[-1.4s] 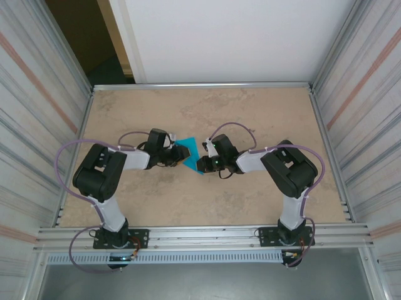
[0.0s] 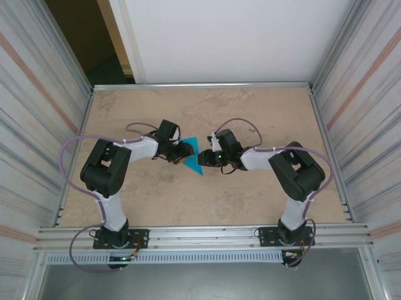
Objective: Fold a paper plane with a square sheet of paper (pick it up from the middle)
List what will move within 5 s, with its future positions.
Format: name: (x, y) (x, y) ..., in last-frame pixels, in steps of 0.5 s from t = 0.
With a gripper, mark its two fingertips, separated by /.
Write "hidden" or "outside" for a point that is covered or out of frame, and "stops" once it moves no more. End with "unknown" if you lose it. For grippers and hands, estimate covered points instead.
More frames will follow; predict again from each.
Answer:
robot's left gripper: (186, 160)/(193, 156) (187, 159)/(193, 155) (187, 159)/(195, 155) (187, 159)/(195, 155) (186, 155)/(196, 150) (189, 152)/(194, 149) (194, 151)/(196, 149) stops

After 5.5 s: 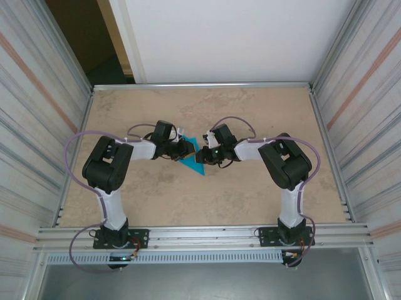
robot's left gripper: (194, 153)/(196, 152) (194, 152)/(196, 151) (186, 155)/(189, 153) (187, 156)/(190, 154) (188, 157)/(193, 154) (186, 158)/(195, 154) (186, 159)/(195, 155) stops
robot's right gripper: (195, 160)/(198, 161) (196, 161)/(196, 161) (195, 163)/(195, 163) (196, 163)/(196, 163) (196, 163)/(196, 163) (196, 163)/(196, 163) (195, 163)/(196, 163) (200, 166)/(203, 167) (198, 165)/(199, 166) stops

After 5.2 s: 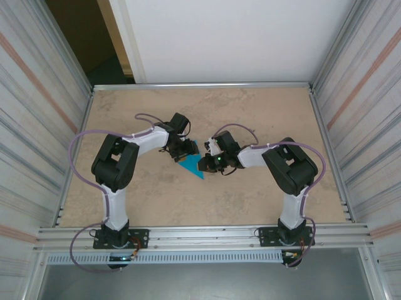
robot's left gripper: (185, 162)/(195, 158) (185, 162)/(195, 158) (185, 161)/(195, 157) (182, 147)/(192, 142) (192, 153)/(194, 152) (196, 156)/(197, 156) (194, 158)/(195, 157) stops
robot's right gripper: (197, 169)/(198, 169) (197, 169)/(198, 169) (197, 169)/(198, 169) (198, 170)/(199, 170) (198, 171)/(199, 171) (198, 171)/(199, 171) (199, 171)/(199, 171) (199, 171)/(199, 171) (199, 171)/(199, 171) (204, 162)/(205, 163) (196, 167)/(196, 168)

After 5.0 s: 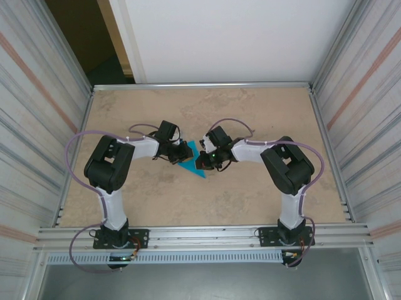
robot's right gripper: (196, 167)/(196, 167) (198, 170)/(198, 170) (206, 180)/(207, 180) (199, 167)/(199, 167) (198, 171)/(198, 171) (204, 180)/(204, 180) (199, 168)/(199, 168) stops

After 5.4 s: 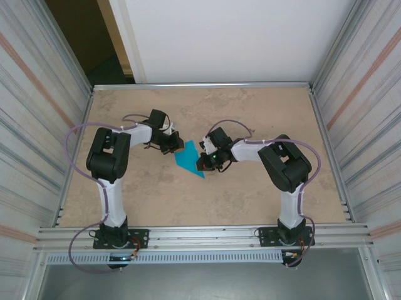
blue folded paper: (189, 158) (188, 157) (189, 158) (190, 154) (192, 145) (195, 136) (195, 124) (194, 120) (196, 118) stops
robot's left gripper: (183, 148)/(184, 148) (174, 140)/(175, 139) (164, 133)/(168, 131) (169, 152)/(176, 145) (171, 151)/(178, 144) (172, 141)/(180, 134) (188, 130)/(194, 126) (195, 125)/(198, 123) (197, 125)/(199, 123) stops
robot's right gripper: (198, 170)/(198, 170) (198, 168)/(198, 168) (195, 162)/(199, 163) (201, 150)/(206, 152) (194, 153)/(196, 153) (197, 140)/(197, 140) (200, 118)/(200, 118) (199, 114)/(199, 114) (200, 110)/(200, 110) (201, 110)/(201, 110) (203, 111)/(204, 112)

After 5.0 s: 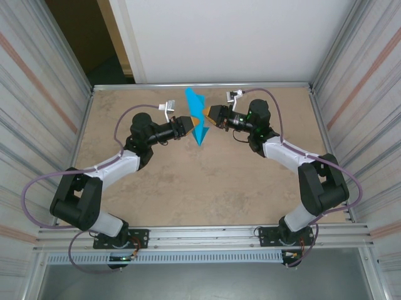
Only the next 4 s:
blue folded paper: (197, 116) (184, 122) (172, 129) (164, 134) (175, 133) (178, 137) (179, 142) (182, 146) (185, 149)
robot's left gripper: (199, 123)/(199, 122) (195, 128)/(196, 127) (185, 127)/(187, 127) (171, 139)/(173, 141) (176, 146)/(178, 149) (176, 147)/(179, 151) (180, 150)/(184, 154) (199, 160)/(208, 164) (191, 151)/(204, 150)
robot's right gripper: (203, 111)/(204, 112) (215, 113)/(220, 118) (232, 121)/(247, 127) (243, 127)/(259, 134) (244, 129)/(260, 137) (243, 129)/(259, 137) (242, 130)/(257, 138) (242, 129)/(256, 137) (240, 130)/(253, 139)

